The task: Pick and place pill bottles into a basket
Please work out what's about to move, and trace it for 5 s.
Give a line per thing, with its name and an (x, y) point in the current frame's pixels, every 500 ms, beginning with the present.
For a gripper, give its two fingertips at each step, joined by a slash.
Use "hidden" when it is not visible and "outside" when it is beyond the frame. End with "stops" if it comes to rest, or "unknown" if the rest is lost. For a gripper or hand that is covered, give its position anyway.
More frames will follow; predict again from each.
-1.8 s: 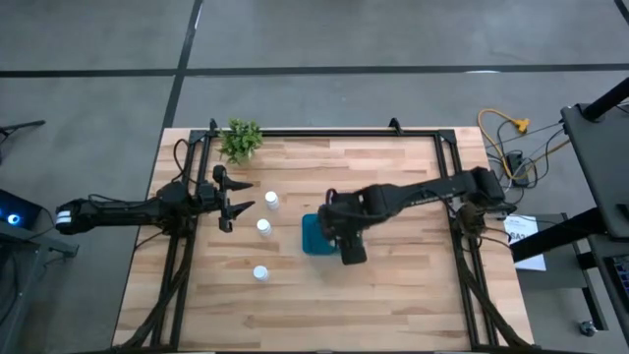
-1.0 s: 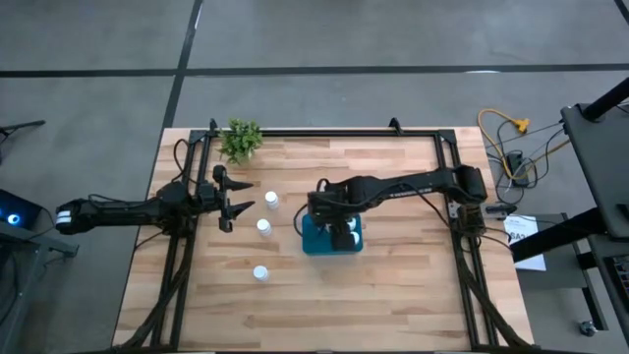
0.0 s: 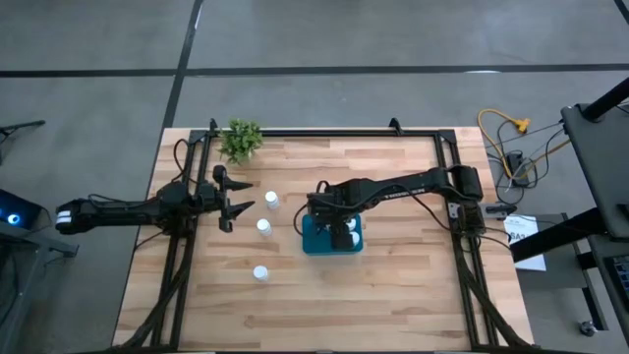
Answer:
robot's left gripper: (253, 186)/(254, 201) (253, 186)/(254, 201) (253, 186)/(254, 201) (253, 186)/(254, 201) (253, 186)/(254, 201) (253, 186)/(254, 201) (253, 186)/(254, 201) (253, 186)/(254, 201) (253, 186)/(254, 201) (252, 185)/(255, 201) (247, 181)/(245, 192)
robot's right gripper: (332, 228)/(331, 219) (337, 229)/(336, 220) (333, 229)/(332, 219) (334, 229)/(333, 218) (334, 229)/(334, 216) (336, 228)/(335, 213) (335, 225)/(334, 211) (324, 218)/(326, 204) (318, 208)/(320, 193) (316, 204)/(317, 189) (316, 196)/(316, 181)

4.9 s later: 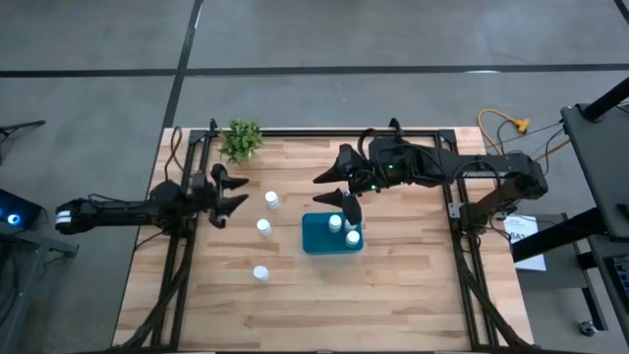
robot's left gripper: (248, 181)/(248, 194) (247, 182)/(241, 188) (245, 180)/(238, 187) (244, 179)/(237, 186) (242, 175)/(235, 183) (244, 173)/(237, 182) (247, 170)/(240, 179) (253, 169)/(246, 179) (263, 168)/(256, 180) (283, 172)/(279, 187) (282, 184)/(276, 202)
robot's right gripper: (315, 197)/(315, 182) (315, 196)/(313, 181) (328, 194)/(326, 179) (360, 181)/(358, 172) (384, 175)/(384, 175) (415, 174)/(415, 174) (433, 178)/(433, 178) (409, 193)/(409, 193) (396, 208)/(396, 208) stops

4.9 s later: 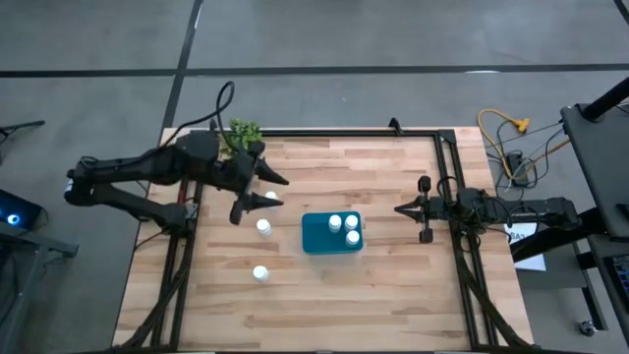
robot's left gripper: (284, 179)/(279, 197) (279, 205)/(272, 223) (276, 220)/(269, 236) (270, 220)/(263, 236) (270, 238)/(264, 254) (266, 257)/(262, 273) (261, 264)/(258, 280) (263, 266)/(260, 282) stops

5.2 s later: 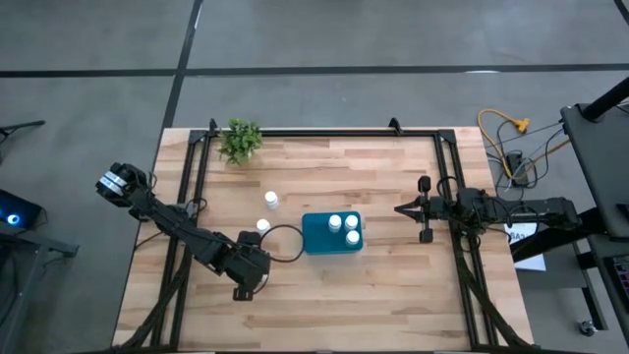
robot's left gripper: (267, 267)/(265, 282) (267, 269)/(265, 279) (270, 264)/(268, 274) (278, 248)/(276, 259) (307, 243)/(306, 253) (332, 231)/(330, 242) (339, 224)/(338, 234) (344, 223)/(343, 233) (343, 225)/(342, 235) stops

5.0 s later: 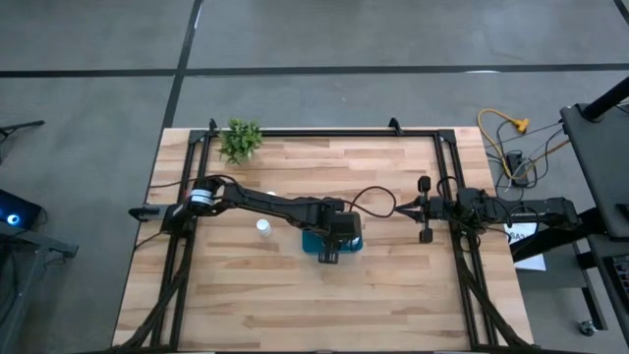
robot's left gripper: (343, 229)/(342, 239) (343, 229)/(342, 241) (343, 224)/(342, 237) (315, 217)/(314, 230) (282, 216)/(283, 229) (274, 215)/(275, 228) (268, 219)/(265, 232) (267, 219)/(264, 231) (268, 221)/(263, 232) (268, 208)/(264, 220) (269, 209)/(264, 225)

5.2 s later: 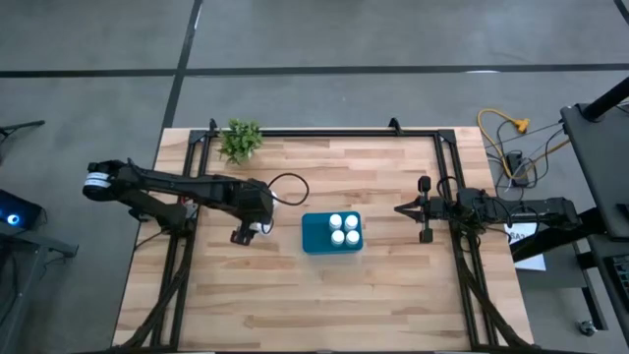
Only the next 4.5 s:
white pill bottle: (264, 227) (264, 227) (264, 227) (265, 227) (266, 227) (273, 225) (280, 224) (288, 222) hidden hidden
robot's left gripper: (269, 209)/(263, 228) (267, 214)/(259, 234) (271, 211)/(265, 231) (271, 214)/(265, 232) (272, 220)/(268, 231) (271, 220)/(268, 229) (277, 214)/(274, 223) (292, 215)/(290, 224) (310, 215)/(308, 225) (321, 217)/(318, 226)

